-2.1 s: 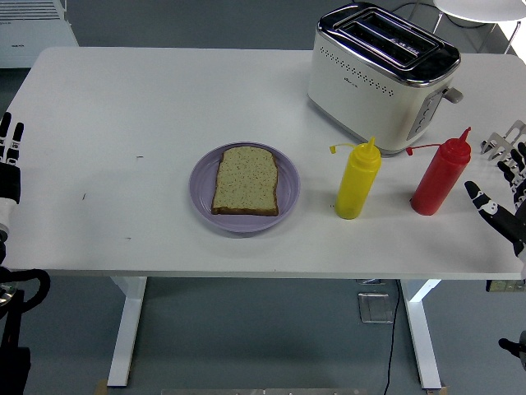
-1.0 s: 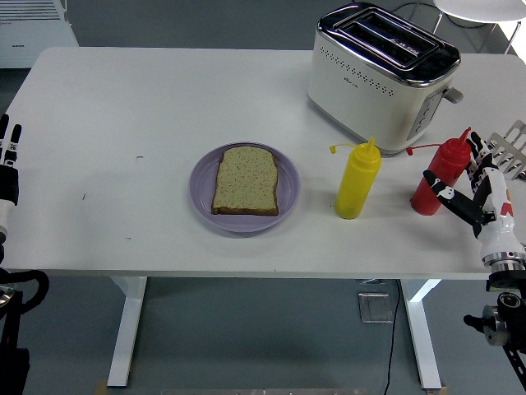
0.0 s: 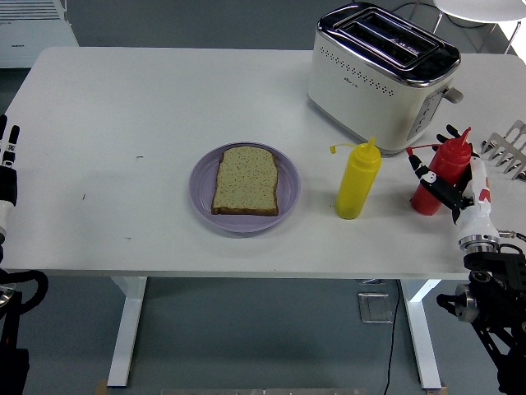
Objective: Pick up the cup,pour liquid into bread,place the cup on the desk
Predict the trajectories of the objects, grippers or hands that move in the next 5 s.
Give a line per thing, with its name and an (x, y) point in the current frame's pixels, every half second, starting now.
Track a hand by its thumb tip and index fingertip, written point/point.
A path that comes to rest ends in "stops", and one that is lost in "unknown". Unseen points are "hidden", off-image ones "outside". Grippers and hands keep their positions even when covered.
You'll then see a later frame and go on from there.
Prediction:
red squeeze bottle: (441, 175) (446, 170) (451, 171) (461, 151) (468, 96) (433, 60) (372, 46) (362, 53) (365, 65) (377, 49) (377, 57)
right robot hand: (413, 157)/(438, 137) (427, 149)/(443, 133) (436, 146)/(442, 135) (447, 123)/(450, 112) (445, 80)/(448, 54) (403, 64)/(404, 22) (338, 70)/(335, 15) (332, 78)/(323, 29) (338, 89)/(324, 47) (348, 75)/(334, 31) (350, 85)/(333, 42)

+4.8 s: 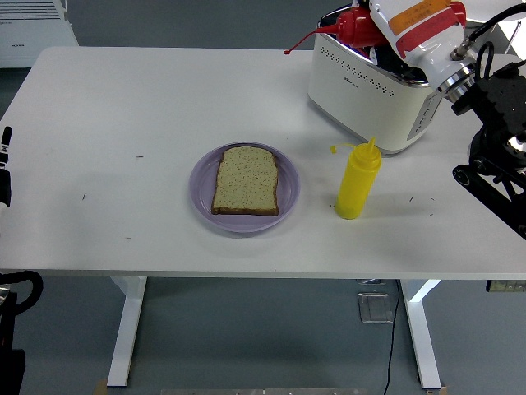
red squeeze bottle: (399, 21) (359, 85) (382, 44) (438, 26) (491, 52) (518, 87) (523, 123) (501, 149) (473, 157) (449, 163) (442, 169)
right robot hand: (366, 51)/(353, 3) (336, 110)/(318, 71) (350, 63)/(340, 20) (405, 22)/(404, 0) (476, 23)/(477, 11) (511, 53)/(513, 39) (518, 95)/(524, 79) (494, 121)/(498, 110) (463, 131)/(466, 121) (436, 138)/(439, 128) (430, 145)/(432, 135)

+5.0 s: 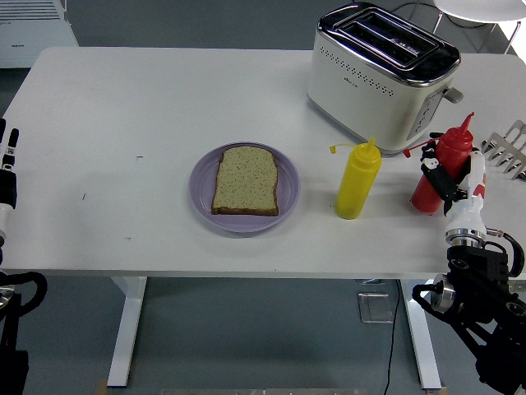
red squeeze bottle: (442, 169) (441, 168) (440, 171) (437, 174) (438, 177) stops
right robot hand: (430, 145)/(432, 135) (427, 145)/(430, 135) (427, 147)/(428, 138) (423, 156)/(422, 146) (420, 159)/(426, 147) (411, 162)/(435, 141) (409, 169)/(445, 139) (418, 173)/(459, 140) (434, 176)/(468, 150) (470, 169)/(495, 151) (524, 151)/(524, 140)

